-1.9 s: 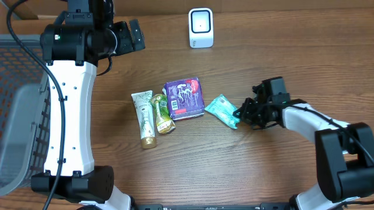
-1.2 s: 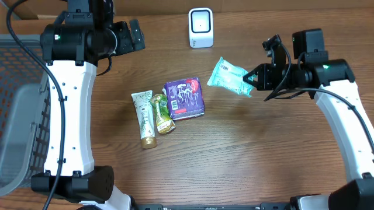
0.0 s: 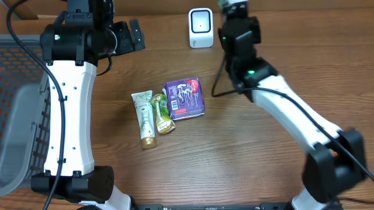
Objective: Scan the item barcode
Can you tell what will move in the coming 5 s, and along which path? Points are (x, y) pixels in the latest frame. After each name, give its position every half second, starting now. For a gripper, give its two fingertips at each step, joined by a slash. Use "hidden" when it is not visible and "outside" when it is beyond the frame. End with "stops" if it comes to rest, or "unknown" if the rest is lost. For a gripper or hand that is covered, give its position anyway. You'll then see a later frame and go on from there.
teal wipes packet: (227, 2) (217, 13) (209, 17) (208, 10) (211, 12) (219, 16) (227, 21) (287, 53) (311, 81) (303, 93) (305, 92)
right gripper: (233, 8)/(231, 12) (221, 13)/(220, 16) (211, 16)/(210, 19) (212, 8)/(211, 12) (215, 11)/(214, 15) (228, 20)/(227, 24) (241, 28)/(240, 32) (290, 66)/(293, 69) (306, 92)/(309, 93) (293, 88)/(296, 92) (248, 69)/(253, 77)

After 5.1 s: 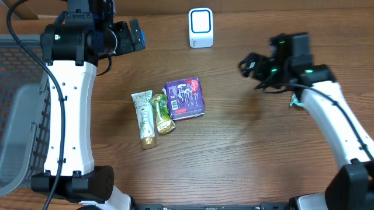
purple pack: (184, 99) (184, 99) (184, 99) (185, 98) (187, 97) (203, 95) (218, 98) (216, 102) (216, 102) (216, 102) (219, 98)
right gripper: (240, 65)/(245, 74) (198, 72)/(205, 82) (189, 54)/(199, 65) (194, 65)/(201, 73) (198, 76)/(204, 81) (216, 81)/(220, 86) (228, 92)/(233, 96) (226, 102)/(231, 104) (227, 99)/(233, 102) (223, 105)/(229, 109) (226, 102)/(232, 106)

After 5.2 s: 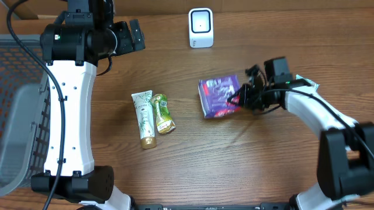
purple pack: (220, 96) (218, 82) (220, 69) (229, 27) (222, 2) (217, 3) (220, 3) (219, 4) (216, 3) (221, 9) (232, 20)
right gripper: (228, 100)/(233, 104) (226, 88)/(231, 93) (229, 78)/(232, 83) (232, 35)/(235, 38) (224, 4)/(224, 8) (221, 1)/(218, 7) (223, 1)/(220, 7) (223, 1)/(220, 6) (221, 1)/(218, 6) (229, 11)/(228, 16) (243, 27)/(246, 32)

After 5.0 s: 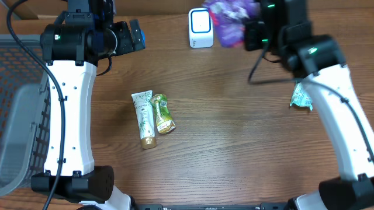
purple pack: (232, 20) (267, 49) (302, 78) stops
green and yellow pouch: (163, 114) (163, 114) (163, 114) (163, 114) (163, 114) (163, 114) (163, 114) (163, 114) (163, 113) (179, 110) hidden
right gripper: (243, 27)/(246, 32) (276, 55)/(280, 60) (310, 83)/(313, 87) (282, 78)/(290, 87) (217, 78)/(225, 83) (196, 86)/(205, 92) (182, 92)/(190, 98) (164, 108)/(172, 112) (161, 117)/(167, 121) (175, 112)/(183, 116) (198, 99)/(206, 104)

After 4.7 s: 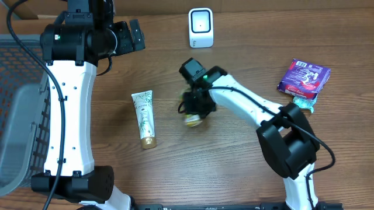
green and yellow pouch: (191, 108) hidden hidden (225, 89) (226, 88) (227, 88) (229, 86) (231, 84) (233, 83) hidden hidden
right gripper: (183, 109)/(192, 112) (208, 93)/(215, 98) (216, 93)/(225, 96) (222, 94)/(232, 95) (223, 94)/(233, 96) (225, 95)/(235, 96) (226, 93)/(235, 94) (226, 89)/(235, 91) (230, 89)/(238, 90) (237, 92)/(244, 93) (225, 98)/(232, 98)

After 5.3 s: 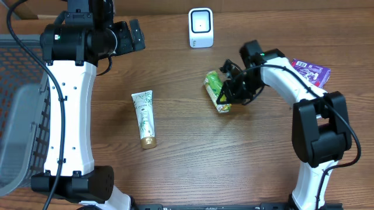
green and yellow pouch: (217, 92) (227, 94) (230, 93) (230, 93) (230, 94) (223, 91) (216, 72) (215, 52) (216, 38) hidden (208, 16)
right gripper: (218, 101)/(225, 101) (235, 97)/(243, 98) (243, 93)/(252, 95) (228, 98)/(236, 100) (230, 104)/(237, 105) (225, 99)/(232, 100) (218, 81)/(224, 83) (216, 63)/(220, 66) (213, 42)/(217, 44) (203, 9)/(207, 10) (206, 16)/(210, 18)

